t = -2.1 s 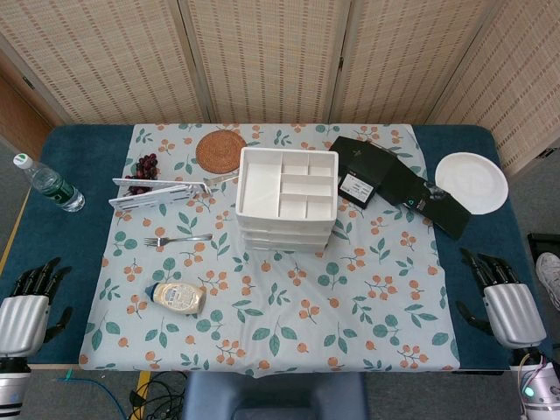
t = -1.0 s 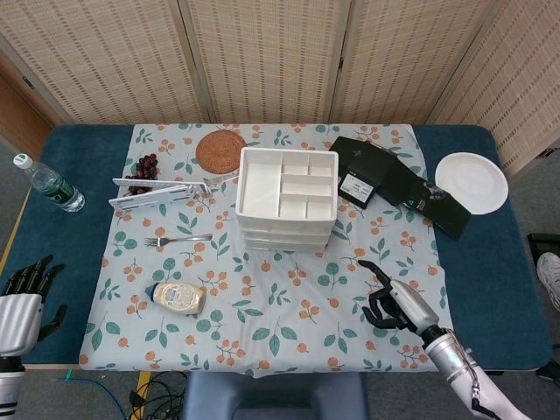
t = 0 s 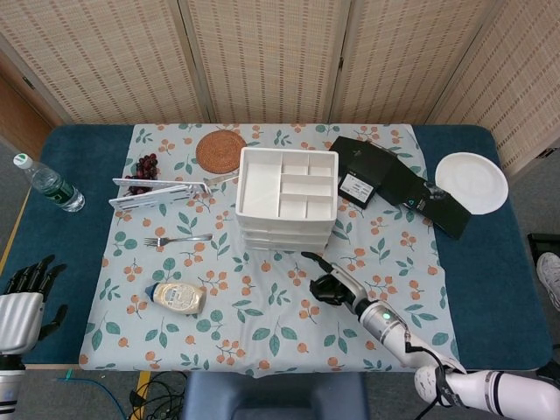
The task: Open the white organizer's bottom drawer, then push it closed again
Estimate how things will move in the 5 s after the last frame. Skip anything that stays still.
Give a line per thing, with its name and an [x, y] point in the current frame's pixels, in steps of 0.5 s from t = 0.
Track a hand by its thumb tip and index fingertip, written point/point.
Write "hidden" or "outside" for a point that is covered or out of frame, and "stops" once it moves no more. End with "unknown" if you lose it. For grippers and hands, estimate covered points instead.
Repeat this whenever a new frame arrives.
right robot hand: [312, 283]/[302, 254] [298, 273]/[290, 246] [290, 266]/[281, 240] [282, 264]/[273, 239] [278, 264]/[268, 241] [280, 268]/[268, 246] [285, 278]/[273, 253] [301, 291]/[285, 260] [316, 286]/[298, 252] [318, 275]/[302, 242] [313, 271]/[296, 240]

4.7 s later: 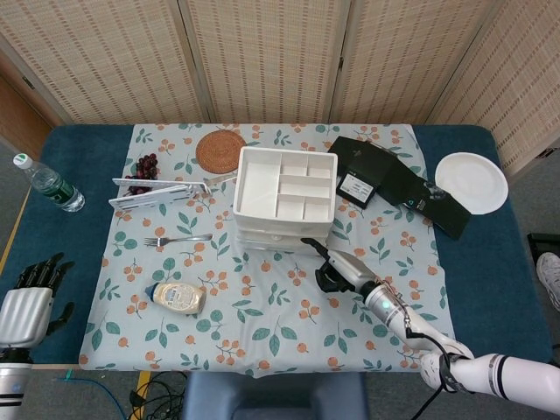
clear plastic drawer: [283, 229] [282, 230] [280, 242] [278, 256] [280, 261] stops
small black cap: hidden hidden [285, 243] [284, 258] [283, 262] [283, 262] [283, 262] [283, 262] hidden hidden hidden
left robot hand: [73, 303]/[74, 262] [72, 304]/[73, 263] [70, 305]/[71, 265] [69, 307]/[70, 266] [68, 308]/[69, 267] [68, 308]/[69, 267] [66, 309]/[67, 268] [63, 311]/[63, 270] [62, 312]/[61, 271] stops
right robot hand: [317, 271]/[301, 240] [310, 271]/[293, 242] [310, 280]/[292, 259] [308, 296]/[288, 278] [311, 303]/[290, 282] [310, 308]/[288, 271] [303, 302]/[279, 264] [288, 284]/[264, 260] [273, 270]/[256, 255] [276, 268]/[260, 256] [278, 267]/[264, 257]

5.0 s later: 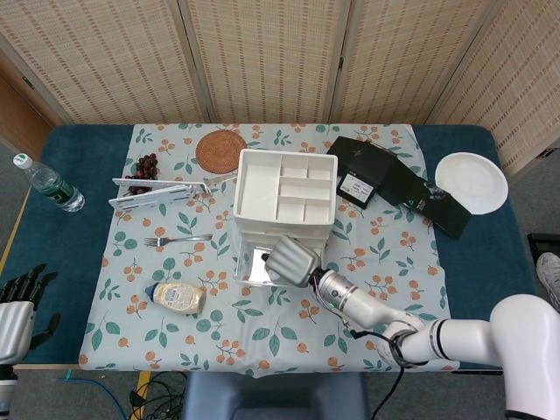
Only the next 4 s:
small black cap: hidden hidden hidden hidden [303, 261] [336, 270] [341, 275] stops
right robot hand: [278, 267]/[263, 257] [280, 267]/[266, 257] [280, 267]/[267, 256] [277, 266]/[265, 255] [299, 266]/[286, 249] [340, 274]/[328, 255] [346, 279]/[335, 260] [347, 280]/[333, 256] [355, 276]/[339, 248]

